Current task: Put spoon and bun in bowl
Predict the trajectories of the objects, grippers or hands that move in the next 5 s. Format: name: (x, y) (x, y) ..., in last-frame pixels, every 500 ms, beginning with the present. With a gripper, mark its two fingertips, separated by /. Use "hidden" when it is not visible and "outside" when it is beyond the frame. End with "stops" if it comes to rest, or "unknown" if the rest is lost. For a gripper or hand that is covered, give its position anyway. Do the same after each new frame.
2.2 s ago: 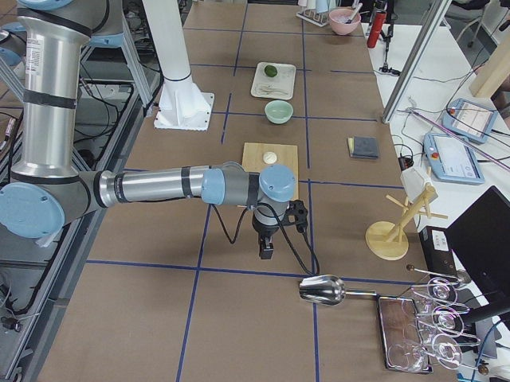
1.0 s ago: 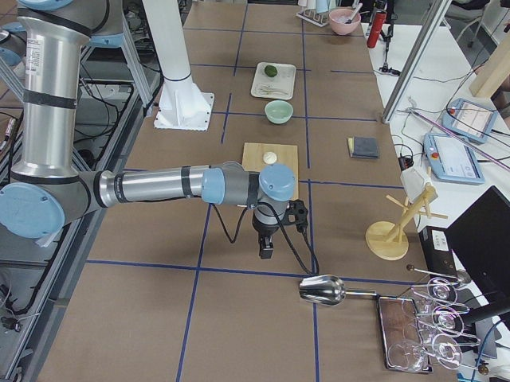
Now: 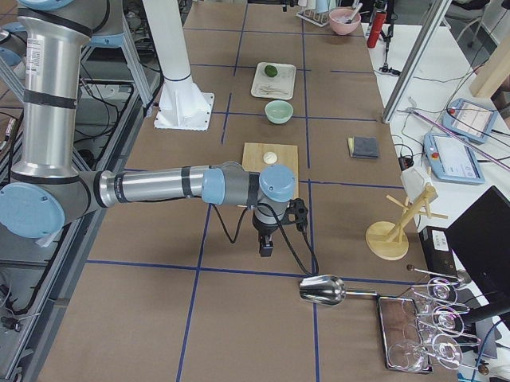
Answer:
white spoon: (273, 90) (273, 90) (273, 90) (273, 90) (273, 90) (273, 90) (273, 90) (274, 89) (280, 94) (285, 99) (285, 105)
robot's left gripper: (289, 10)/(283, 14) (290, 34)/(285, 38) (284, 65)/(280, 71) (277, 83)/(272, 91) (278, 87)/(274, 94) (279, 89)/(276, 95) (278, 92)/(277, 94) (278, 91)/(278, 93) (282, 92)/(281, 94) (287, 106)/(286, 107) (285, 109)/(283, 112)

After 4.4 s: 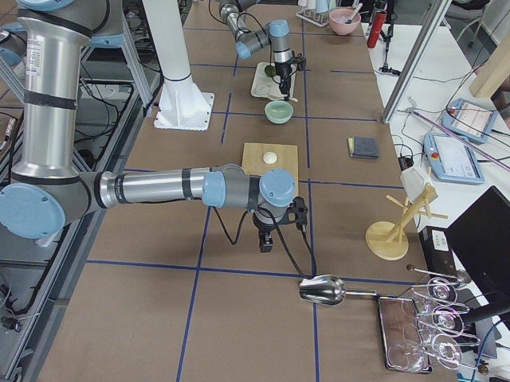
white spoon: (284, 98) (285, 103) (285, 109) (285, 115) stops
round white bun: (270, 158) hidden hidden hidden hidden (270, 158) (270, 158) (270, 158) (272, 154) (278, 139) (284, 114)
robot's left gripper: (287, 102)/(286, 103) (285, 109)/(284, 111) (287, 103)/(282, 109) (294, 75)/(287, 81) (299, 45)/(291, 52) (297, 34)/(289, 40) (297, 33)/(288, 39) (297, 33)/(288, 39) (297, 32)/(288, 39) (297, 32)/(288, 38) (298, 28)/(289, 35)
robot's right gripper: (260, 218)/(263, 245) (261, 217)/(263, 244) (264, 207)/(267, 234) (276, 176)/(277, 200) (276, 148)/(276, 167) (271, 142)/(269, 159) (269, 145)/(266, 160) (269, 150)/(268, 161) (270, 153)/(270, 156) (278, 137)/(278, 139) (285, 108)/(285, 109)

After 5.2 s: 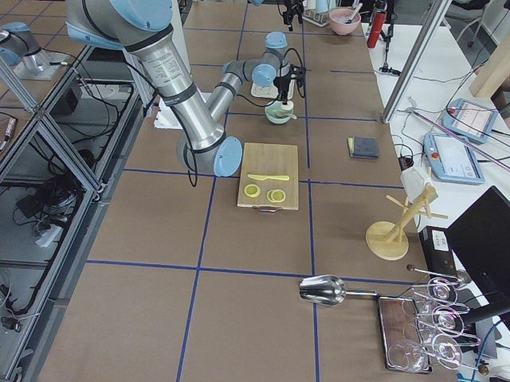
round white bun: (287, 105) (281, 109) (274, 112) hidden hidden (273, 113) stops
robot's left gripper: (298, 26)/(290, 33) (299, 26)/(290, 33) (299, 26)/(290, 33) (303, 12)/(294, 19) outside/(297, 1) outside/(296, 1) outside/(285, 2) outside outside/(279, 2) outside/(281, 1) outside/(285, 0)
robot's right gripper: (285, 103)/(285, 104) (281, 103)/(279, 109) (283, 99)/(278, 112) (287, 125)/(283, 141) (286, 161)/(286, 181) (284, 194)/(286, 217) (280, 211)/(280, 238) (280, 214)/(281, 241) (281, 214)/(282, 241) (281, 215)/(281, 242) (278, 218)/(278, 244)

